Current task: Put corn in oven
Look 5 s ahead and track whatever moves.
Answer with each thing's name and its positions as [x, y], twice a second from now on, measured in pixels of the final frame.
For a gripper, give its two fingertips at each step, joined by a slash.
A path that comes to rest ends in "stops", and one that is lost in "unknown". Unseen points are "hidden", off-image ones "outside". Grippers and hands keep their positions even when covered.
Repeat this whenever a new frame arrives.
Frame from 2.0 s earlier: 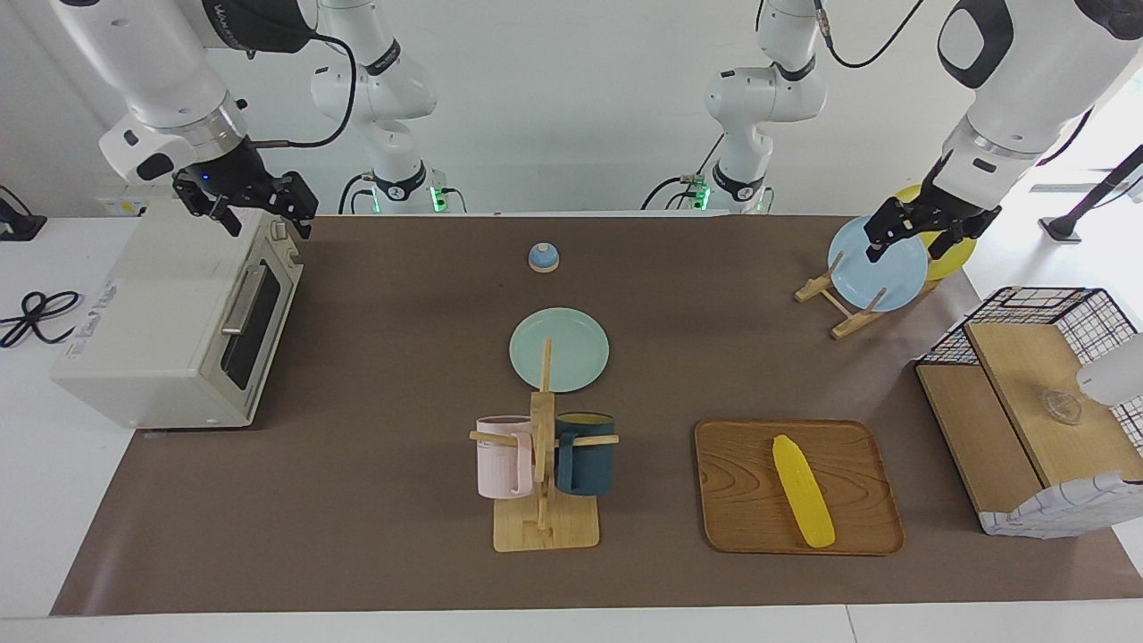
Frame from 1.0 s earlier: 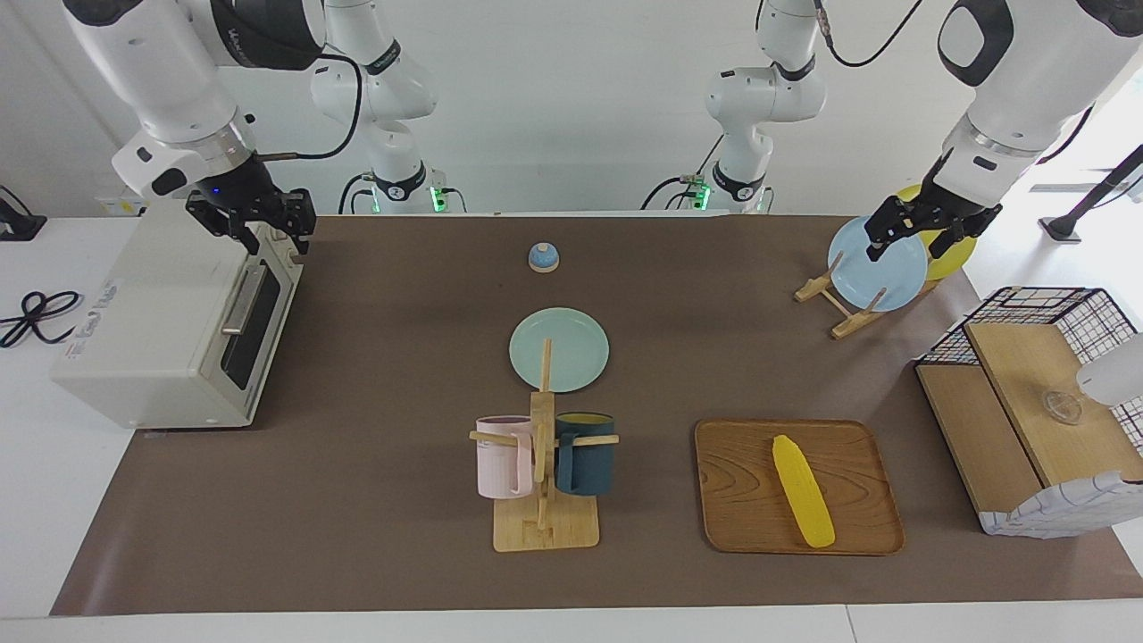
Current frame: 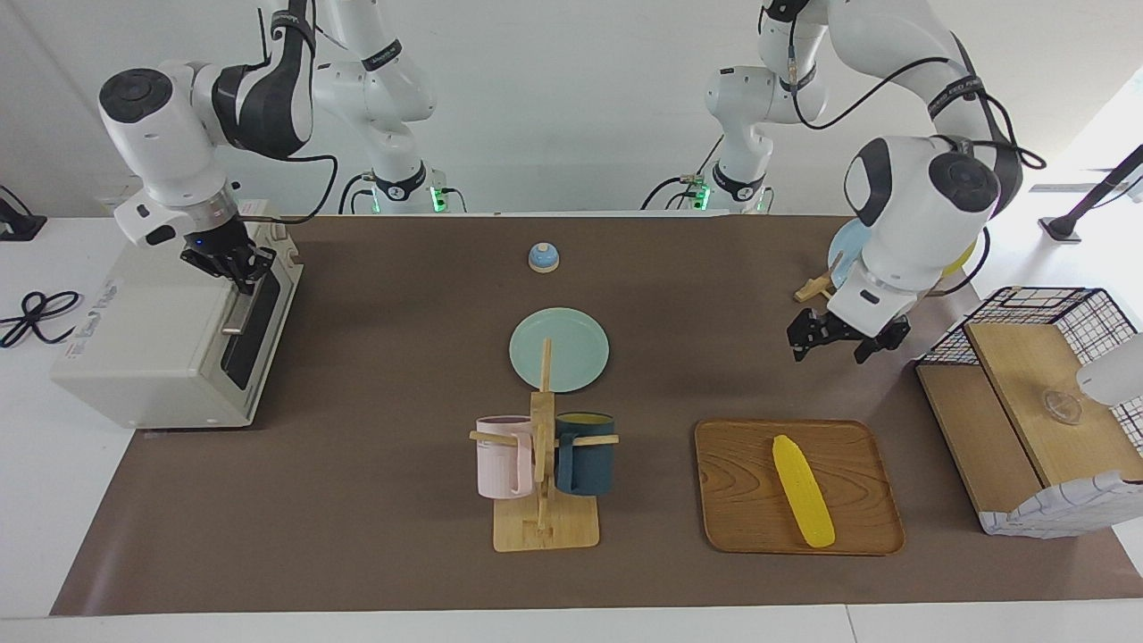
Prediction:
yellow corn cob: [804, 489] [804, 489] [804, 489] [804, 489] [803, 470] [732, 373] [606, 322] [571, 333] [566, 341] stops
oven door with glass window: [257, 321] [257, 321] [261, 321] [273, 324] [287, 330] [304, 344] [311, 352] stops
robot's left gripper: [805, 353]/[862, 354] [771, 446]/[826, 448] [787, 486]/[843, 487] [783, 502]/[837, 503] [790, 497]/[820, 498] [728, 391]/[758, 390] [595, 337]/[623, 336] [556, 350]/[582, 350] [547, 353]/[579, 354] [607, 339]/[656, 336] [754, 329]/[805, 324]
robot's right gripper: [247, 289]/[247, 289] [250, 293]/[250, 293] [258, 295]/[259, 295] [292, 304]/[293, 304] [326, 320]/[327, 320] [356, 344]/[357, 344] [364, 356]/[364, 356] [363, 358]/[363, 358] [370, 360]/[370, 360] [442, 354]/[442, 355] [560, 338]/[575, 340]

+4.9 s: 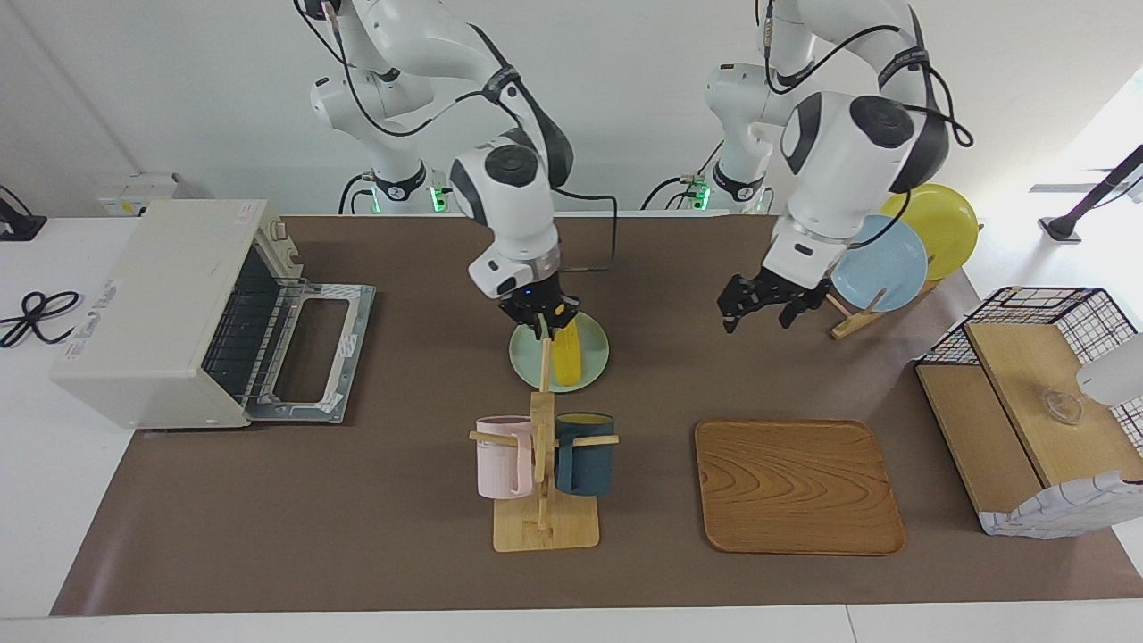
yellow corn cob: [564, 343] [564, 343] [558, 341] [529, 334] [469, 332] [372, 335] [310, 345] [286, 342] [265, 331] [256, 324] [238, 327]
light green plate: [559, 348] [559, 348] [555, 347] [538, 340] [476, 337] [375, 340] [321, 350] [292, 346] [272, 333] [263, 327] [247, 330]
robot's left gripper: [721, 332]/[772, 327] [824, 299]/[879, 294] [835, 239]/[891, 233] [834, 226]/[892, 221] [842, 262]/[898, 255] [842, 262]/[898, 255] [838, 262]/[894, 255] [837, 254]/[893, 248] [837, 243]/[894, 237] stops
robot's right gripper: [537, 338]/[547, 339] [596, 352]/[614, 355] [595, 352]/[614, 354] [593, 348]/[595, 348] [544, 335]/[545, 335] [413, 337]/[414, 337] [369, 351]/[370, 352] [342, 346]/[343, 347] [324, 330]/[326, 330] [316, 327]/[317, 327] [298, 328]/[300, 329]

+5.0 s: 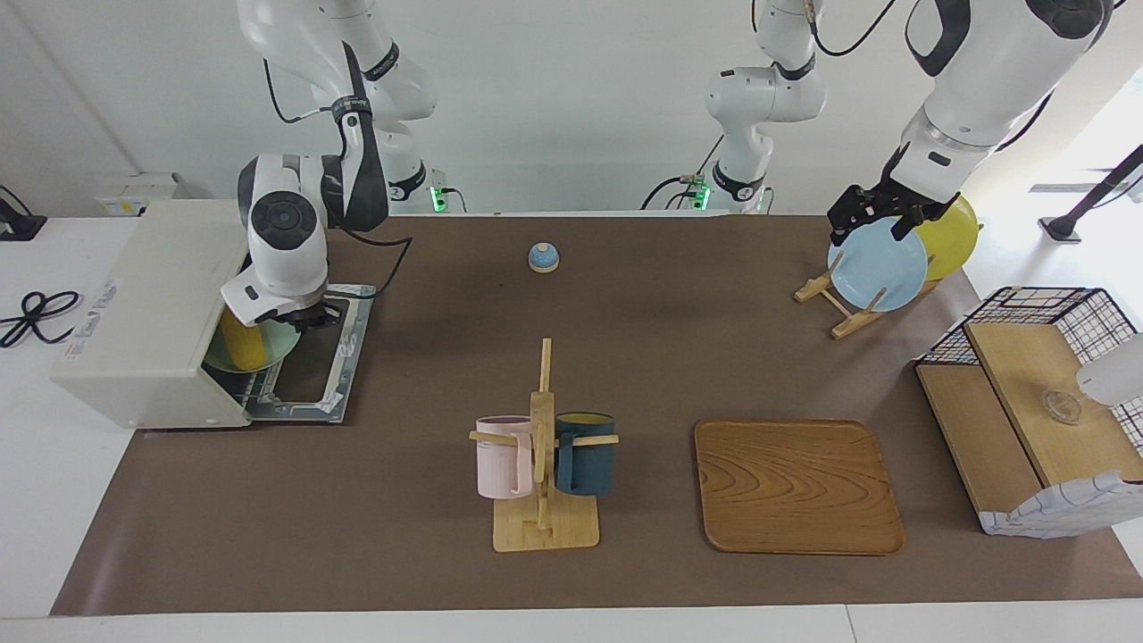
light green plate: [248, 330] [232, 330] [230, 330] [246, 330] [252, 330] [253, 330] [254, 330] [254, 330] [233, 326] [213, 331] [211, 332]
oven door with glass window: [311, 352] [311, 352] [311, 352] [311, 352] [311, 352] [311, 352] [311, 352] [311, 351] [292, 333] [260, 322] [257, 321]
robot's right gripper: [299, 329]/[300, 329] [281, 331]/[282, 331] [275, 332]/[291, 334] [300, 334]/[315, 336] [335, 336]/[341, 337] [376, 347]/[377, 347] [374, 346]/[374, 346] [365, 345]/[365, 346] [334, 319]/[335, 319] [241, 287]/[241, 287] [253, 272]/[255, 272]

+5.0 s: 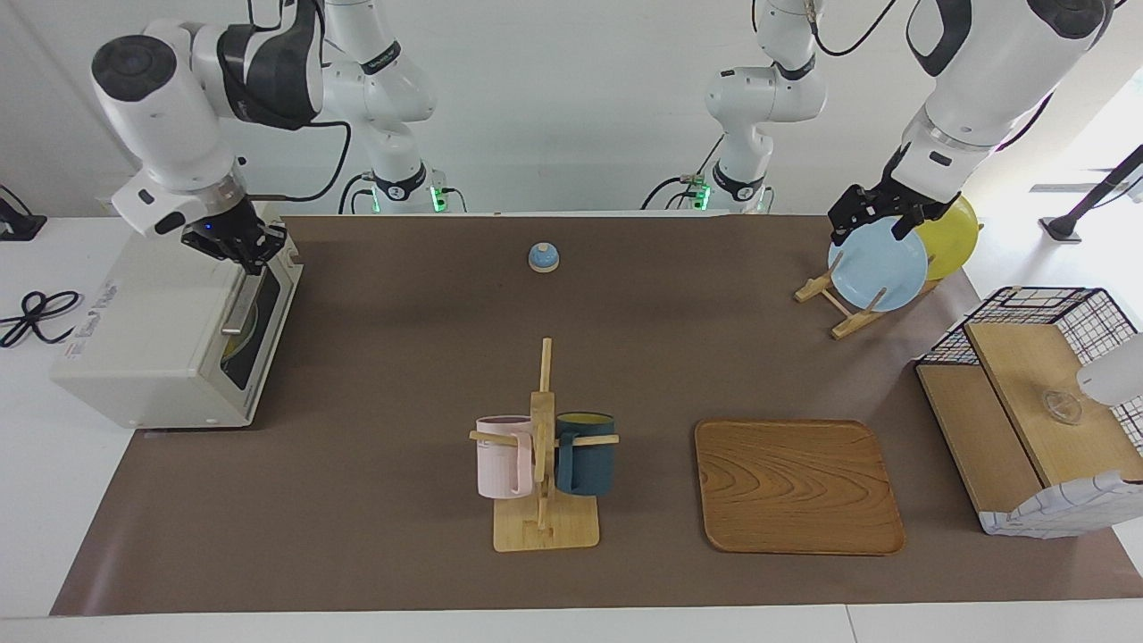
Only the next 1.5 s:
robot's right gripper: [252, 269]/[255, 269] [233, 221]/[260, 222] [224, 221]/[291, 221] [237, 220]/[304, 220]

